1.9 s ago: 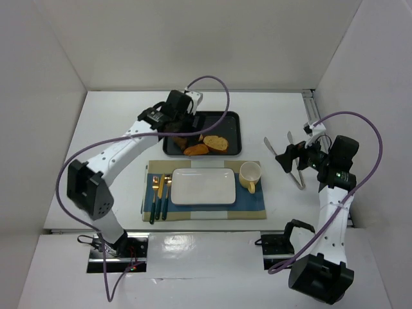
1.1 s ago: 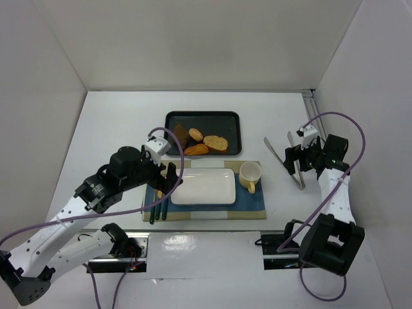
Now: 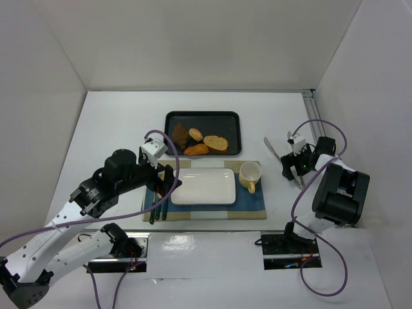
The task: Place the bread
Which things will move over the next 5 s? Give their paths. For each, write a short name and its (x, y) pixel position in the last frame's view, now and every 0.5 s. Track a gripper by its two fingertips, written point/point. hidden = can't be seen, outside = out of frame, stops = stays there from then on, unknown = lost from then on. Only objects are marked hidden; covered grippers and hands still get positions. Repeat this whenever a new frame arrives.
metal tongs: (288, 161) (289, 159) (286, 124) (246, 121) (223, 133) (218, 134) (218, 134) (219, 133) (229, 166) (228, 175) (219, 152)
round bread bun: (196, 135) (196, 135) (196, 135) (196, 135) (196, 135) (195, 134) (196, 132) (194, 129) (202, 169) (201, 183) (201, 184)
robot's right gripper: (284, 174)/(299, 165) (289, 167)/(292, 165) (295, 134)/(298, 132) (245, 133)/(252, 124) (224, 143)/(231, 133) (223, 141)/(230, 132) (223, 141)/(226, 137) (226, 136)/(229, 131) (240, 175)/(241, 170) (239, 182)/(242, 170) (233, 165)/(236, 152)

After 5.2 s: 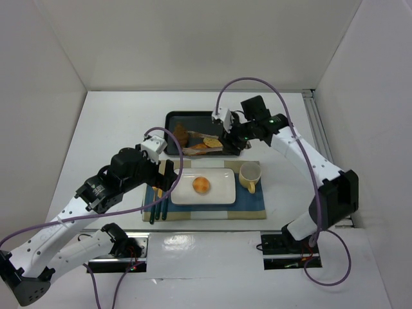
metal tongs: (215, 143) (201, 137) (200, 137) (199, 136) (203, 134) (213, 155) (216, 177) (211, 185) (210, 186) (212, 181) (230, 155)
dark brown croissant: (180, 136) (178, 133) (181, 132) (182, 131) (186, 130) (192, 153) (191, 177) (187, 183) stops
robot's right gripper: (223, 151)/(227, 140) (207, 147)/(212, 136) (207, 145)/(212, 134) (207, 142)/(209, 137) (211, 136)/(213, 131) (225, 163)/(226, 157) (229, 183)/(230, 178) (221, 196)/(222, 187) (222, 194)/(223, 183) (223, 188)/(224, 177) (238, 165)/(241, 154)

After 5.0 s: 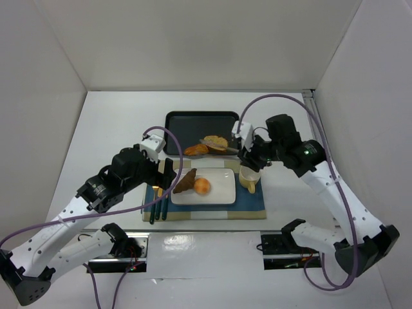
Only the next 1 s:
metal tongs: (231, 153) (292, 145) (288, 156)
robot's right gripper: (241, 163)/(245, 152) (292, 153)/(302, 149) (288, 167)/(300, 163)

